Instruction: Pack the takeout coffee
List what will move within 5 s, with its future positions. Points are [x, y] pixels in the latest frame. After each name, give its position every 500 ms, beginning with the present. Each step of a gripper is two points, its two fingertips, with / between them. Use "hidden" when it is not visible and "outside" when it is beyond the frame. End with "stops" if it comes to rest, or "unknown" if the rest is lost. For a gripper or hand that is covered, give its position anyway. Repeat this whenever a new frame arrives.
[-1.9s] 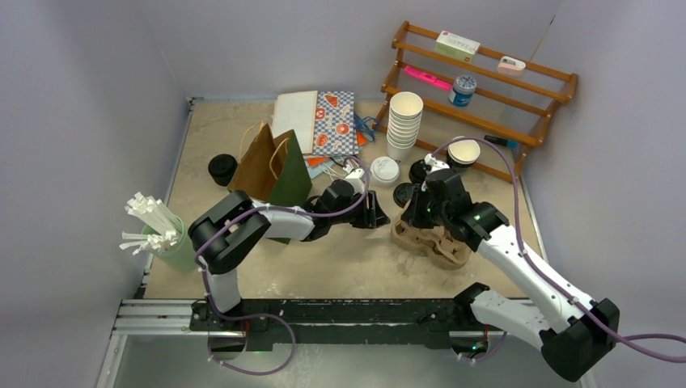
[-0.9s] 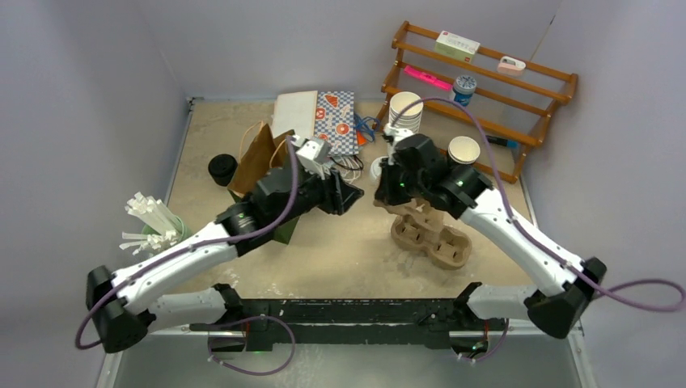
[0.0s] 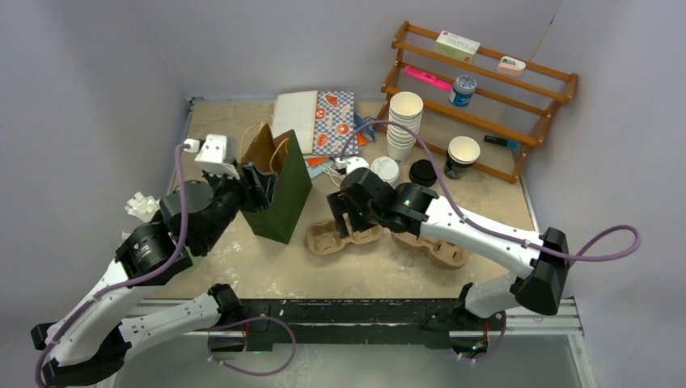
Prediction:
green paper bag: [273, 182] [273, 182] [273, 182] [273, 182] [273, 182] [273, 182] [273, 182] [273, 182] [273, 182] [276, 183] [298, 190]
brown pulp cup carrier: [344, 233] [344, 233] [344, 233] [344, 233] [344, 233] [343, 233] [344, 229] [347, 212] [346, 176] [342, 140] [335, 139]
stack of brown pulp cup carriers: [431, 240] [449, 238] [468, 236] [476, 235] stops
robot's left gripper: [258, 170]/[277, 172] [273, 174]/[292, 179] [275, 175]/[294, 180] [250, 163]/[277, 167] [216, 158]/[247, 160] [211, 159]/[243, 160] [216, 160]/[247, 162] [223, 160]/[256, 164] [216, 157]/[245, 158] [242, 162]/[254, 163] [271, 164]/[273, 164]
robot's right gripper: [338, 226]/[363, 215] [376, 251]/[387, 250] [437, 219]/[445, 223] [371, 205]/[395, 205] [336, 228]/[359, 223] [334, 239]/[354, 233] [337, 236]/[351, 232] [342, 215]/[356, 211] [341, 173]/[354, 168] [346, 141]/[359, 134] [338, 139]/[350, 130]

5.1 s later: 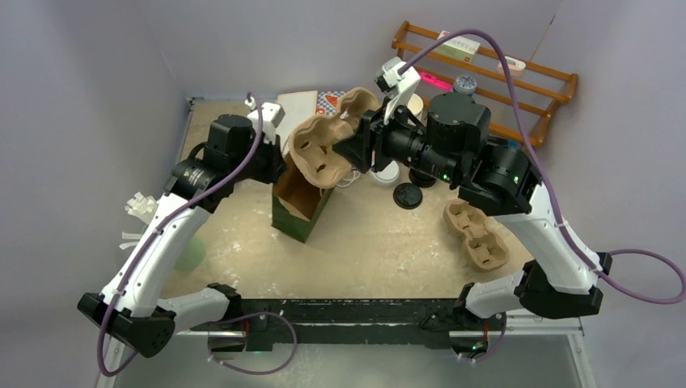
green paper bag: [304, 192] [344, 215] [346, 214] [347, 212] [345, 210] [342, 209] [343, 209] [342, 209] [341, 205] stops
brown pulp cup carrier: [333, 138] [326, 158] [330, 170] [335, 179] [339, 180] [344, 184] [345, 185] [346, 182] [350, 182] [353, 179] [344, 168]
robot's left gripper: [286, 166]/[287, 166] [322, 185]/[323, 186] [326, 188]/[327, 188] [326, 187]/[327, 187] [324, 184]/[325, 185] [320, 181]/[321, 182] [311, 171]/[325, 179] [327, 165]/[338, 173] [334, 159]/[335, 160] stops
robot's right gripper: [335, 143]/[346, 134] [325, 165]/[334, 155] [322, 187]/[328, 181] [341, 182]/[345, 180] [343, 185]/[346, 184] [349, 189]/[352, 188] [351, 188]/[354, 187] [350, 185]/[353, 184] [354, 186]/[357, 184] [356, 183]/[359, 181] [346, 169]/[348, 167]

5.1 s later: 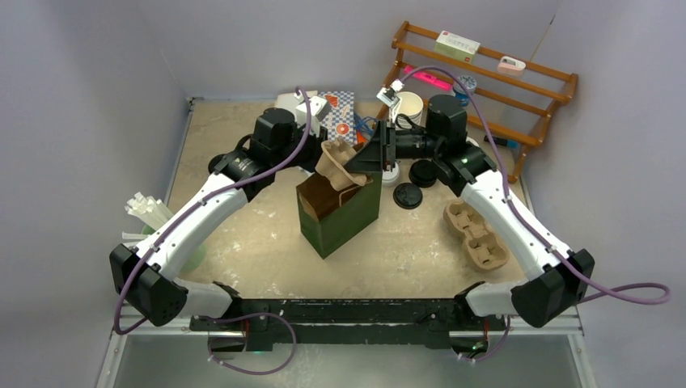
green paper bag: [339, 204] [337, 200] [332, 199] [328, 198] [328, 198] [328, 198] [330, 191] [332, 185] stops
brown pulp cup carrier: [342, 165] [341, 169] [341, 171] [339, 172] [330, 173] [328, 177] [332, 177] stops
robot's left gripper: [333, 154]/[337, 156] [329, 148]/[331, 149] [309, 145]/[311, 145] [304, 145]/[305, 145] [306, 149]/[308, 149] [306, 153]/[308, 153] [302, 141]/[303, 141] [311, 145]/[312, 145] [303, 146]/[312, 148] [275, 163]/[294, 165] [289, 194]/[302, 193]
robot's right gripper: [343, 168]/[345, 166] [341, 173]/[343, 172] [342, 176]/[345, 176] [345, 174]/[351, 174] [332, 179]/[341, 177] [326, 182]/[337, 178] [337, 183]/[348, 178] [336, 183]/[347, 178] [328, 181]/[338, 175] stops

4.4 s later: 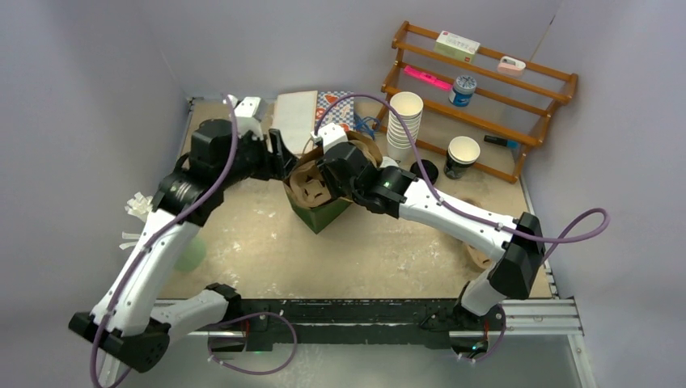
green paper bag: [331, 182] [332, 183] [332, 183] [329, 196] [341, 212] [342, 211] stops
brown pulp cup carrier: [333, 174] [334, 174] [334, 175] [329, 183] [339, 194] [340, 199] [340, 203] [342, 205] stops
robot's left gripper: [279, 156]/[298, 159] [287, 193]/[303, 191] [299, 196]/[300, 196] [300, 204]/[301, 204] [309, 217]/[310, 217] [302, 219]/[310, 222] [297, 211]/[306, 215] [281, 182]/[299, 190] [311, 168]/[324, 177] [321, 171]/[322, 172] [321, 170]/[322, 170]
robot's right gripper: [330, 179]/[340, 173] [330, 179]/[341, 173] [330, 180]/[340, 174] [331, 188]/[341, 182] [344, 200]/[354, 194] [343, 205]/[354, 199] [344, 212]/[354, 206] [345, 213]/[355, 207] [346, 211]/[356, 205] [347, 212]/[357, 206] [348, 217]/[358, 211]

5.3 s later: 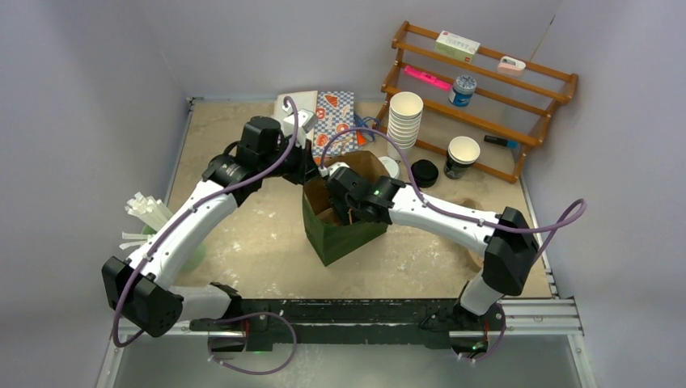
robot's left gripper: [320, 171]/[321, 171] [319, 171]/[320, 172] [310, 173]/[318, 177] [297, 183]/[306, 192] [326, 200]/[332, 212] [347, 215]/[352, 225] [357, 219]/[359, 225] [367, 229]/[368, 234] [376, 243]/[377, 248] stops

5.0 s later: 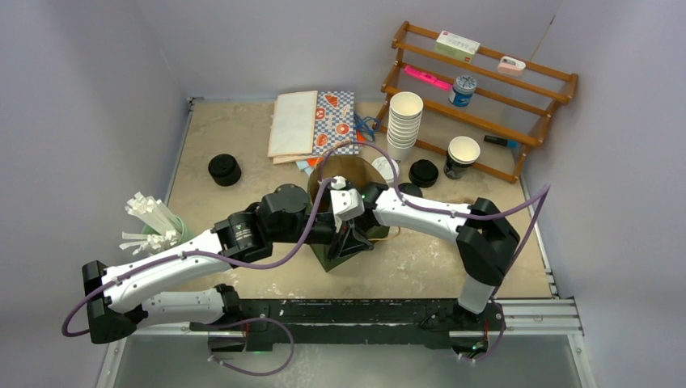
robot's left gripper: [373, 243]/[374, 246] [374, 241]/[374, 244] [375, 236]/[376, 239] [362, 211]/[366, 220] [305, 185]/[329, 196] [295, 170]/[317, 176] [311, 173]/[328, 179] [313, 176]/[327, 181] [315, 180]/[326, 185] [316, 182]/[324, 186] [322, 202]/[328, 205]
robot's right gripper: [348, 238]/[357, 232] [349, 243]/[358, 238] [349, 244]/[358, 238] [348, 243]/[357, 238] [348, 243]/[357, 238] [343, 244]/[369, 230] [343, 234]/[370, 219] [340, 205]/[371, 191] [374, 170]/[394, 167] [398, 191]/[418, 194] [385, 183]/[397, 184]

